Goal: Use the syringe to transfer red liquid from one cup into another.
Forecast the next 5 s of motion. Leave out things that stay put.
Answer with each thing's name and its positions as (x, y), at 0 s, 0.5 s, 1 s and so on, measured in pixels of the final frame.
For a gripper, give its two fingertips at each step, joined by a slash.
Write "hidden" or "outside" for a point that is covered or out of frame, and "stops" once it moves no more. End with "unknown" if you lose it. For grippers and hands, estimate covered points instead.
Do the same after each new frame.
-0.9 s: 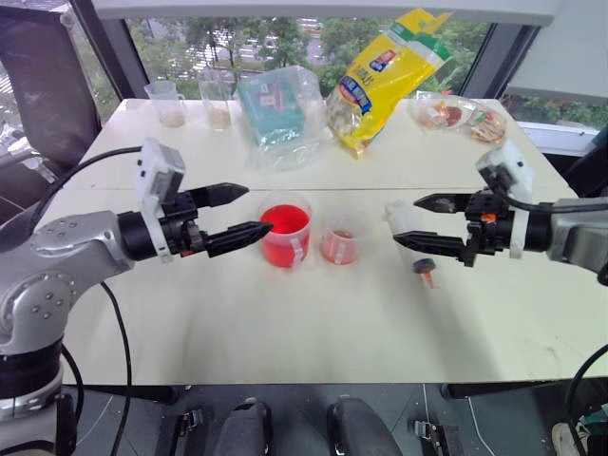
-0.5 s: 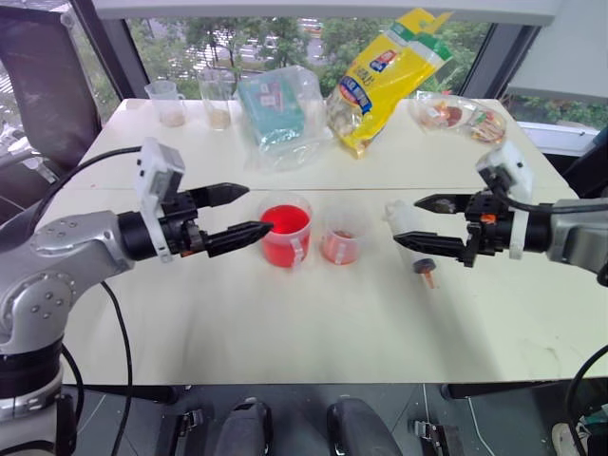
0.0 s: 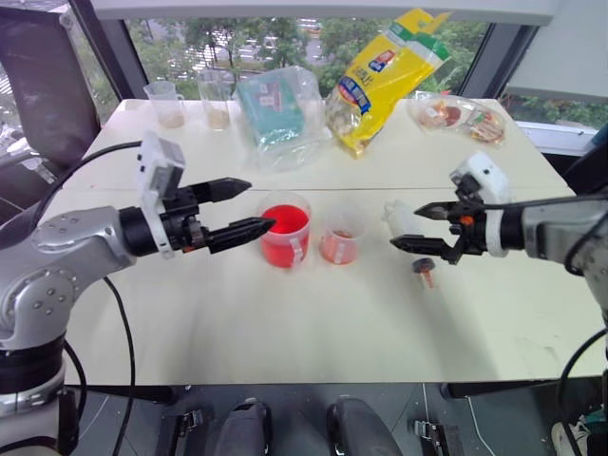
large clear plastic syringe: (411, 241) (414, 240) (426, 238) (380, 170) (313, 141) (279, 171) (279, 180) (281, 187) stops
left gripper: (276, 221)/(253, 185) (291, 221)/(267, 184) (291, 221)/(266, 184) (283, 196)/(259, 159) (266, 176)/(242, 140) (260, 173)/(237, 137) (281, 171)/(260, 138) (302, 167)/(281, 139) (299, 155)/(282, 135) (296, 142)/(283, 131) (294, 132)/(284, 127)
right gripper: (389, 241)/(413, 212) (397, 228)/(427, 214) (399, 228)/(424, 210) (350, 154)/(379, 140) (286, 121)/(321, 112) (257, 154)/(290, 146) (259, 166)/(289, 156) (262, 177)/(291, 165) (262, 174)/(292, 163) (262, 171)/(294, 161) (262, 169)/(295, 160)

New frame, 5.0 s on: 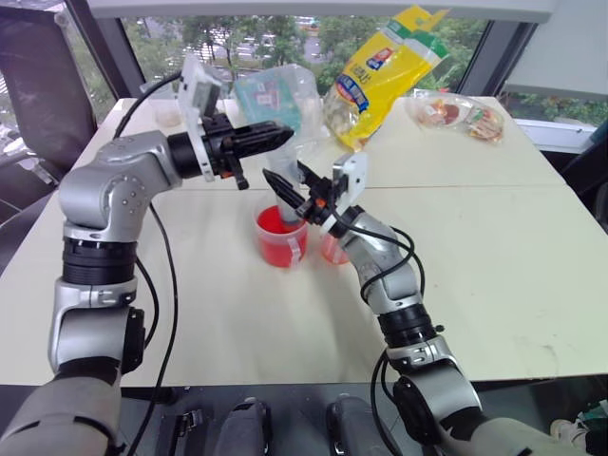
large clear plastic syringe: (284, 184) (284, 181) (284, 165) (332, 96) (346, 143) (351, 167) (350, 171) (349, 173) (346, 175) (344, 177) (350, 183)
left gripper: (294, 132)/(284, 127) (294, 128)/(284, 123) (283, 156)/(259, 120) (266, 149)/(241, 117) (311, 113)/(284, 82) (344, 103)/(320, 71) (355, 109)/(341, 85) (353, 111)/(348, 103) (352, 116)/(347, 108) (347, 124)/(340, 110) (329, 149)/(312, 113)
right gripper: (262, 169)/(295, 160) (262, 170)/(295, 161) (262, 158)/(295, 147) (307, 81)/(344, 76) (324, 127)/(359, 121) (329, 149)/(363, 144) (327, 154)/(362, 147) (325, 156)/(361, 148) (323, 156)/(358, 148) (322, 157)/(357, 148) (327, 164)/(361, 155)

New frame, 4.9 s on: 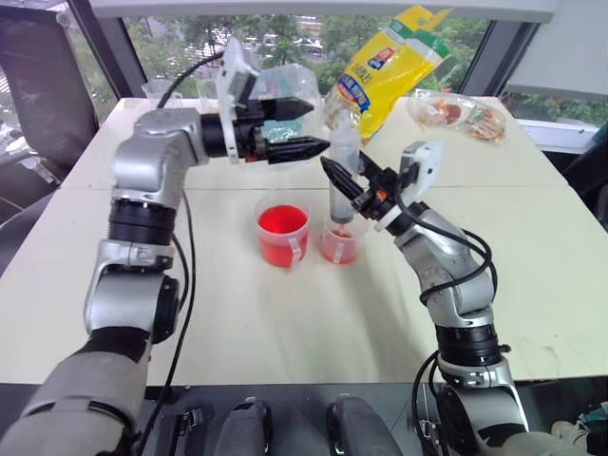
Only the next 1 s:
large clear plastic syringe: (343, 177) (378, 208) (412, 240)
left gripper: (331, 143)/(314, 107) (321, 170)/(303, 133) (311, 197)/(291, 159)
right gripper: (320, 157)/(355, 148) (353, 191)/(383, 180) (387, 225)/(411, 212)

